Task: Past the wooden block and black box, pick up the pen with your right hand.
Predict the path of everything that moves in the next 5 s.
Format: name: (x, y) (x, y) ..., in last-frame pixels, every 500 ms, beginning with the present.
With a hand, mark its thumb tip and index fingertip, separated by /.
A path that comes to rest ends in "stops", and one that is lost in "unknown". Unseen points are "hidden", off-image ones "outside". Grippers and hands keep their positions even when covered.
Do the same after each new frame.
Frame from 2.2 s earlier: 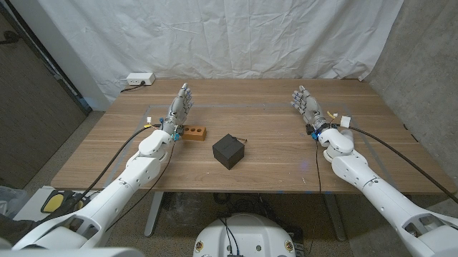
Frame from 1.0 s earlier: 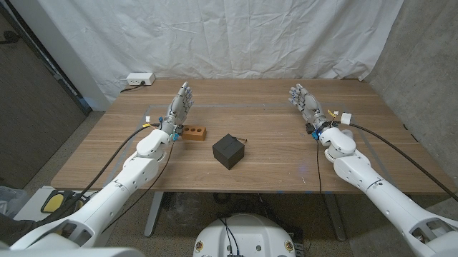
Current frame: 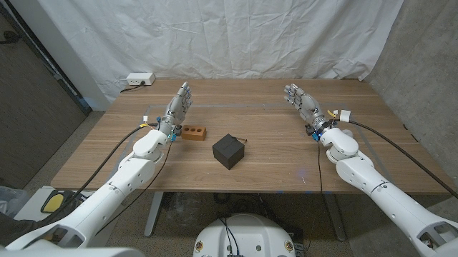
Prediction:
right robot hand: (296, 96)/(293, 85) (293, 95)/(288, 84) (290, 93)/(282, 82) (288, 93)/(279, 82) (286, 93)/(278, 82) (281, 93)/(273, 84) (274, 94)/(268, 87) (271, 97)/(266, 88) (270, 100)/(266, 90) (269, 105)/(265, 91) (267, 110)/(264, 94)

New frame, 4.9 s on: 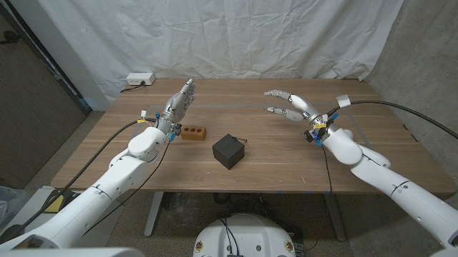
right robot hand: (268, 109)/(264, 94) (264, 114)/(262, 97) (261, 118)/(258, 99) (258, 122)/(255, 103) (256, 127)/(251, 108) (254, 131)/(249, 112) (253, 135)/(247, 116) (251, 138)/(245, 121) (249, 141)/(243, 124) (247, 143)/(241, 127) (246, 143)/(240, 128)

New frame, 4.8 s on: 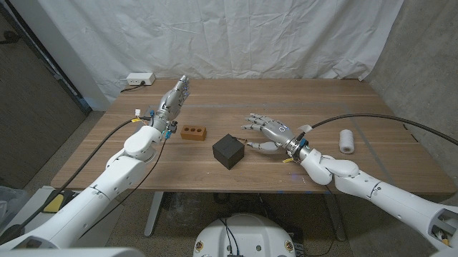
right robot hand: (246, 143)/(240, 127) (245, 143)/(240, 128) (243, 142)/(240, 129) (240, 141)/(240, 131) (240, 141)/(240, 133) (240, 141)/(240, 133) (240, 141)/(240, 134) stops

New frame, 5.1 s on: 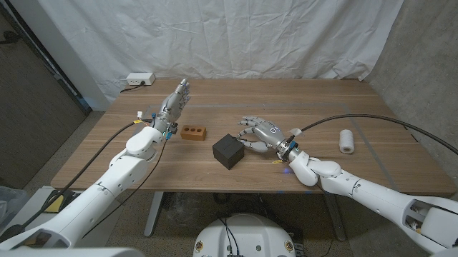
thin dark pen: (240, 139) (236, 138) (234, 136) (234, 134) (234, 130) (233, 128) (232, 125) (230, 118) (230, 111) (230, 105) (228, 99)
right robot hand: (238, 141)/(238, 137) (238, 141)/(239, 138) (238, 140)/(240, 137) (238, 138)/(240, 135) (238, 135)/(240, 133) (238, 133)/(240, 130) (237, 131)/(238, 128) (234, 125)/(236, 122) (235, 119)/(237, 115) (235, 114)/(237, 110) (233, 107)/(236, 104)

